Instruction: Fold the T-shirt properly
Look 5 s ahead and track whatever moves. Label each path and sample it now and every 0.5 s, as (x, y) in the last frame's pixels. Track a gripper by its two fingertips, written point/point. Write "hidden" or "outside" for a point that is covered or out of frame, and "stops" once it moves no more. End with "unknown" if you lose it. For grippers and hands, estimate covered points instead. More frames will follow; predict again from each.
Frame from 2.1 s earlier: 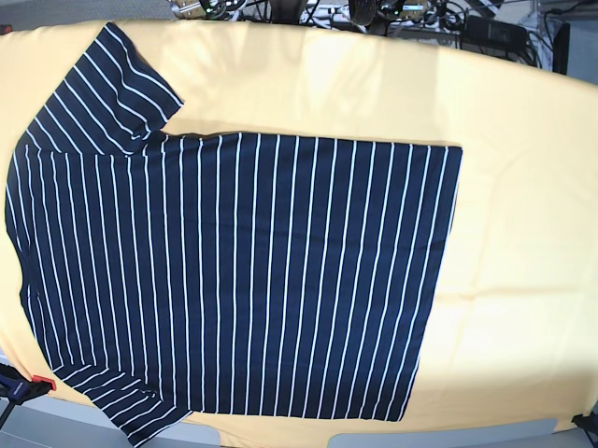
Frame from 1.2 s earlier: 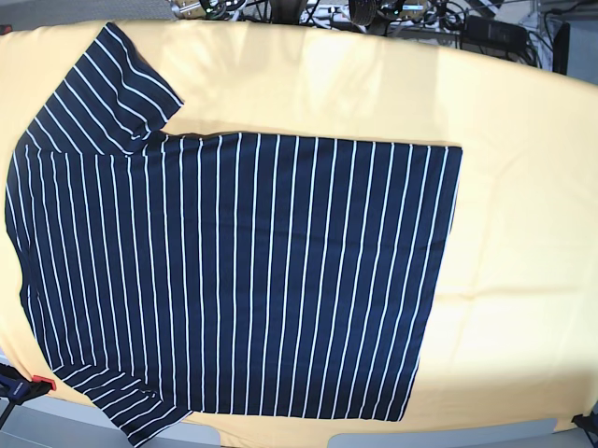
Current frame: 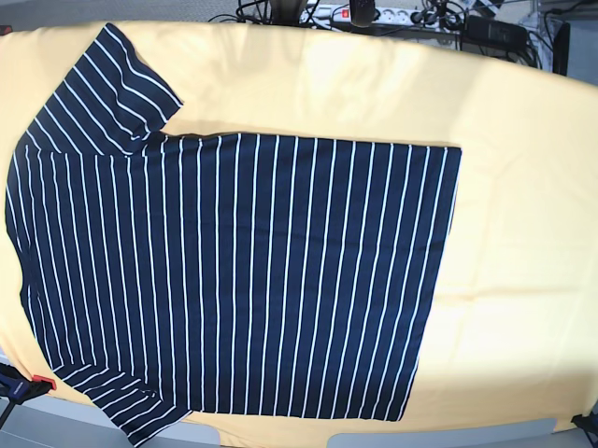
navy striped T-shirt: (219, 259) (219, 259) (219, 259) (219, 259) (219, 259) (219, 259) (219, 259) (219, 259) (219, 261) (224, 251) (230, 229)
robot's left gripper: outside (471, 47)/(470, 47) (489, 127)/(488, 126) (477, 157)/(469, 124) (454, 169)/(451, 139) (431, 174)/(430, 171) (433, 175)/(433, 172) (433, 175)/(433, 172) (433, 175)/(433, 172) (446, 159)/(446, 156) (455, 116)/(456, 113)
robot's right gripper: outside outside (58, 91)/(56, 92) (66, 127)/(64, 128) (66, 126)/(64, 127) (77, 119)/(65, 127) (104, 77)/(78, 102) (138, 53)/(112, 79) (124, 71)/(97, 93) (103, 85)/(101, 88) (86, 21)/(84, 24)

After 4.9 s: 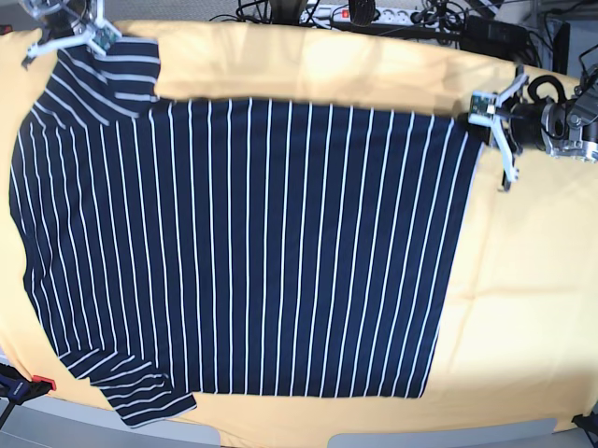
navy striped T-shirt: (231, 237) (229, 204) (233, 201) (227, 219) (226, 229) (225, 239) (225, 248) (227, 254) stops
robot's left gripper: (459, 122)/(459, 119) (463, 82)/(463, 79) (469, 74)/(470, 71) (440, 102)/(441, 99) (454, 152)/(455, 149) (430, 211)/(430, 208) (427, 240)/(427, 237) (436, 266)/(436, 263) (442, 281)/(435, 250) (452, 250)/(449, 211) (457, 227)/(456, 187)
robot's right gripper: (90, 37)/(88, 40) (76, 6)/(74, 8) (62, 29)/(60, 32) (3, 100)/outside (47, 133)/(44, 136) (65, 179)/(63, 181) (76, 225)/(74, 228) (69, 245)/(66, 247) (75, 254)/(53, 270) (75, 244)/(51, 265) (67, 165)/(49, 190)

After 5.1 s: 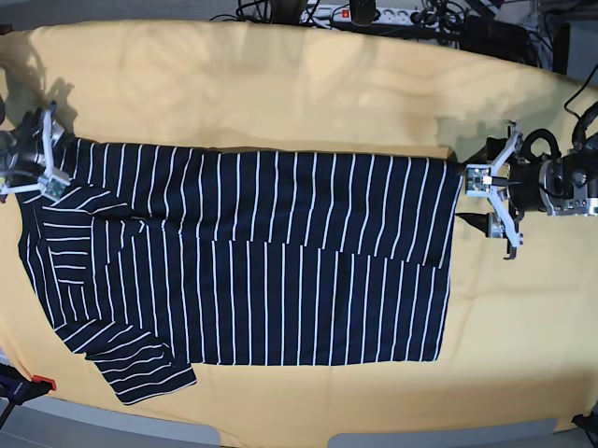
navy striped T-shirt: (228, 259) (228, 259) (227, 259) (227, 259) (227, 259) (227, 259) (228, 257) (234, 252) (243, 228) (249, 189) (248, 168)
robot's left gripper: (457, 220)/(457, 181) (451, 195)/(454, 158) (452, 195)/(455, 157) (452, 197)/(454, 160) (442, 200)/(444, 163) (427, 201)/(428, 165) (425, 188)/(425, 179) (445, 186)/(445, 184) (467, 164)/(467, 162) (476, 102)/(477, 100) (478, 98)/(483, 80)
robot's right gripper: (73, 144)/(56, 170) (41, 135)/(24, 162) (27, 134)/(9, 160) (18, 148)/(15, 151) (16, 149)/(14, 151) (14, 150)/(12, 153) (13, 150)/(11, 152) (15, 153)/(13, 155) (14, 111)/(12, 114) (7, 55)/(6, 58) (5, 49)/(2, 56)

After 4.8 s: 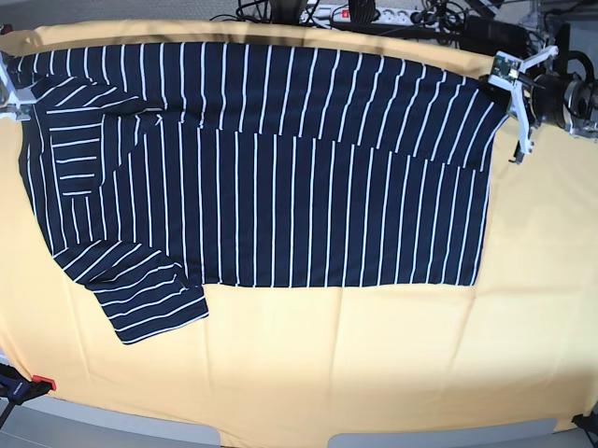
robot's left gripper: (479, 89)/(480, 87) (481, 117)/(491, 83) (504, 242)/(496, 199) (534, 317)/(514, 303) (483, 281)/(466, 279) (438, 275)/(435, 274) (440, 276)/(440, 276) (440, 276)/(439, 276) (440, 276)/(439, 275) (440, 278)/(440, 278) (438, 302)/(437, 302)
robot's right gripper: (0, 55)/outside outside outside outside outside (3, 239)/outside (72, 268)/(44, 275) (63, 286)/(36, 280) (93, 265)/(67, 261) (84, 287)/(82, 287) (73, 295)/(72, 295)

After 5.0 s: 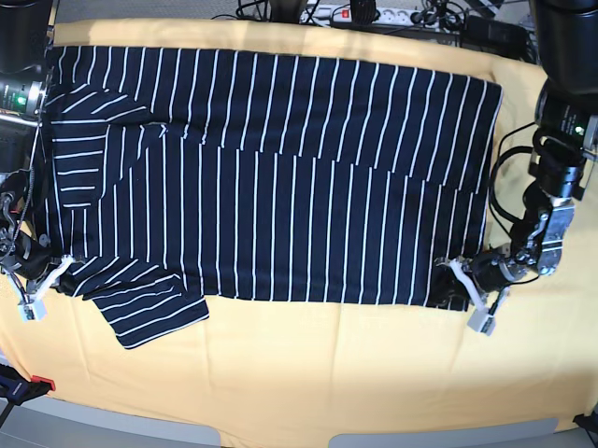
navy striped T-shirt: (249, 181) (247, 182) (247, 183) (245, 171) (246, 154) (246, 146) (246, 143) stops
robot's left gripper: (438, 302)/(437, 302) (432, 298)/(431, 297) (413, 296)/(413, 295) (431, 250)/(431, 249) (457, 243)/(456, 243) (464, 224)/(463, 223) (473, 182)/(472, 182) (478, 162)/(468, 145) (474, 158)/(464, 141) stops
robot's right gripper: (73, 295)/(72, 295) (80, 292)/(78, 292) (78, 274)/(76, 275) (71, 240)/(69, 241) (62, 229)/(60, 230) (48, 222)/(46, 223) (50, 200)/(48, 201) (50, 255)/(30, 264) (106, 243)/(83, 246) (147, 248)/(127, 252) (131, 269)/(129, 270)

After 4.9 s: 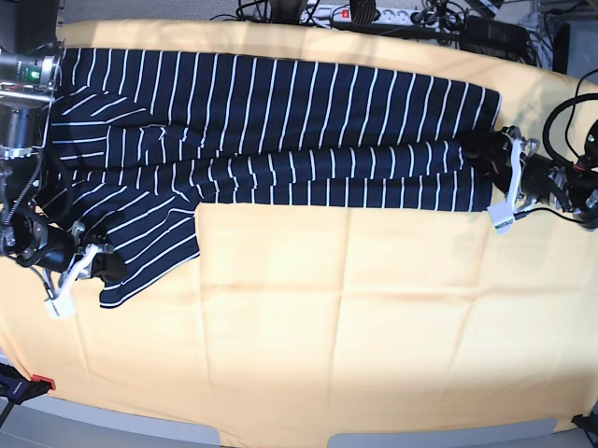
navy striped T-shirt: (245, 140) (252, 133) (254, 131) (254, 131) (254, 131) (254, 131) (254, 131) (254, 131) (254, 131) (254, 132) (277, 135)
robot's left gripper: (473, 160)/(463, 142) (473, 162)/(463, 144) (473, 162)/(463, 144) (490, 172)/(479, 155) (525, 227)/(512, 211) (569, 271)/(554, 260) (525, 193)/(512, 183) (514, 153)/(502, 148) (482, 150)/(471, 147) (461, 159)/(458, 158) (486, 173)/(485, 173)
robot's right gripper: (129, 276)/(127, 276) (154, 189)/(153, 191) (157, 78)/(156, 81) (125, 95)/(123, 99) (116, 122)/(97, 155) (111, 153)/(109, 153) (105, 141)/(104, 142) (105, 143)/(104, 143) (104, 143)/(103, 144) (106, 145)/(105, 145) (111, 165)/(93, 175)

